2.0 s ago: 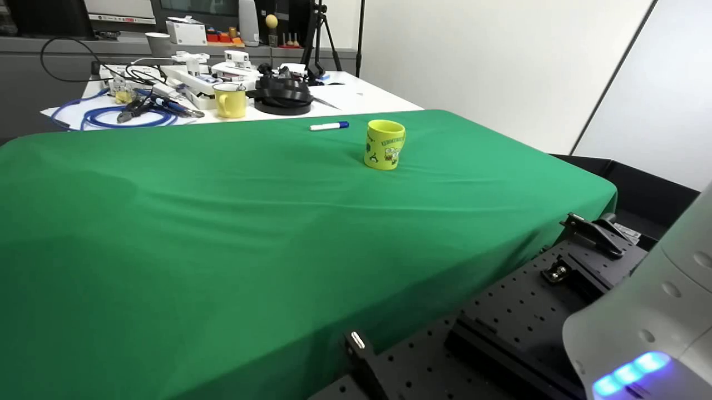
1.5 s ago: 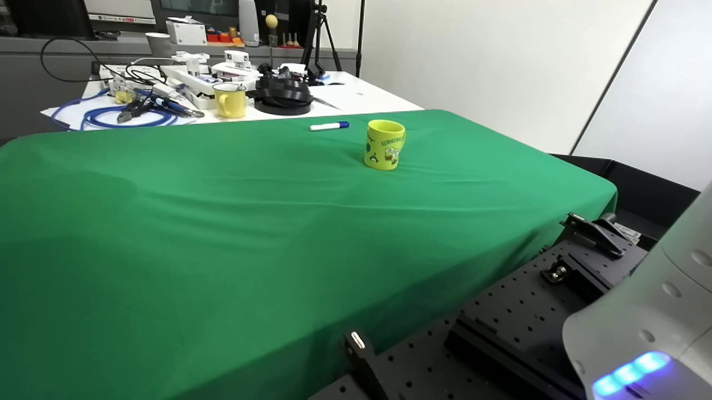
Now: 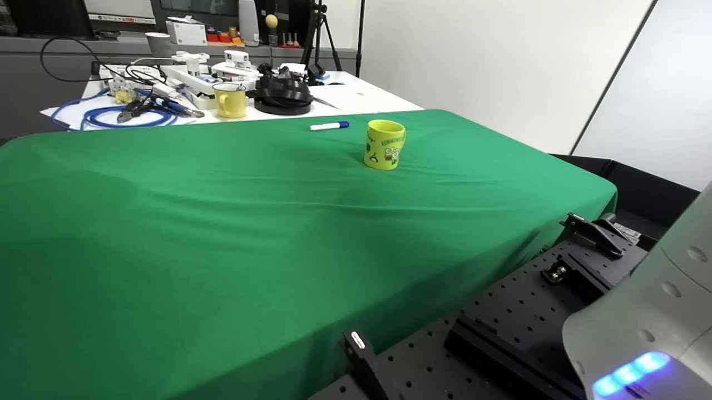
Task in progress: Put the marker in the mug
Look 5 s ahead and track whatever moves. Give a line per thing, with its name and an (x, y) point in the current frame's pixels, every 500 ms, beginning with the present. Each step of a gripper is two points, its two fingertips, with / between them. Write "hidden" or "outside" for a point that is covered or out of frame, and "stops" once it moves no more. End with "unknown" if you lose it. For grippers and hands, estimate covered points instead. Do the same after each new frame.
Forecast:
gripper: outside outside outside outside outside (335, 9)/(352, 15) (319, 50)/(342, 56) (319, 63)/(341, 68) (318, 70)/(340, 75) (314, 90)/(333, 98) (318, 107)/(335, 116)

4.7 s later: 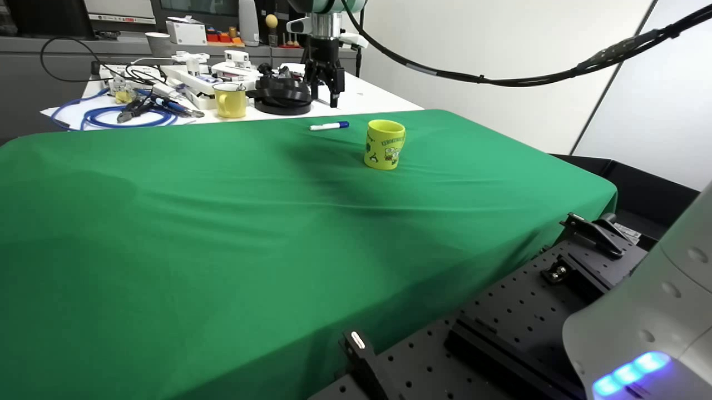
white marker with blue cap: (329, 126) (329, 126) (330, 128) (338, 130) (339, 131) (340, 131) (342, 132) (345, 133) (340, 110) (334, 82) (336, 44)
gripper: (316, 98)/(333, 106) (320, 114)/(336, 122) (325, 125)/(339, 132) (331, 129)/(336, 131) (335, 124)/(335, 124) (335, 120)/(343, 124) (336, 128)/(346, 133) (339, 132)/(342, 133) (339, 118)/(342, 120) (327, 78)/(331, 79) (330, 38)/(334, 37)

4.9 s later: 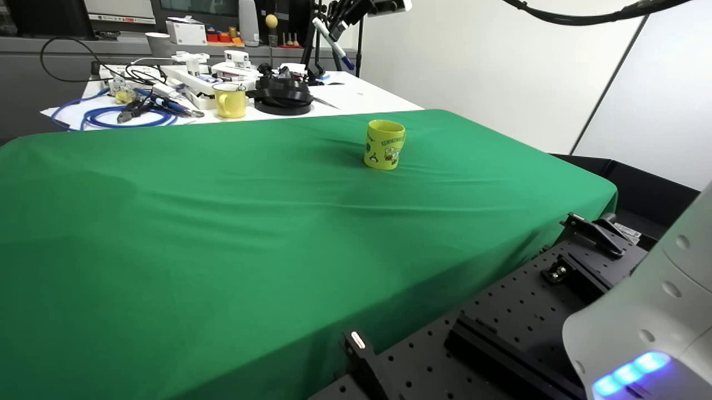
white marker with blue cap: (333, 43) (361, 49) (388, 86) (385, 98) (382, 110) (379, 98) (381, 83) (382, 86) (377, 104) (377, 138) (377, 138)
gripper: (328, 41)/(332, 41) (355, 45)/(360, 43) (383, 82)/(388, 80) (390, 105)/(395, 104) (378, 106)/(382, 106) (375, 95)/(380, 93) (377, 77)/(381, 76) (379, 79)/(384, 78) (373, 100)/(378, 101) (356, 105)/(370, 107) (341, 68)/(370, 71)

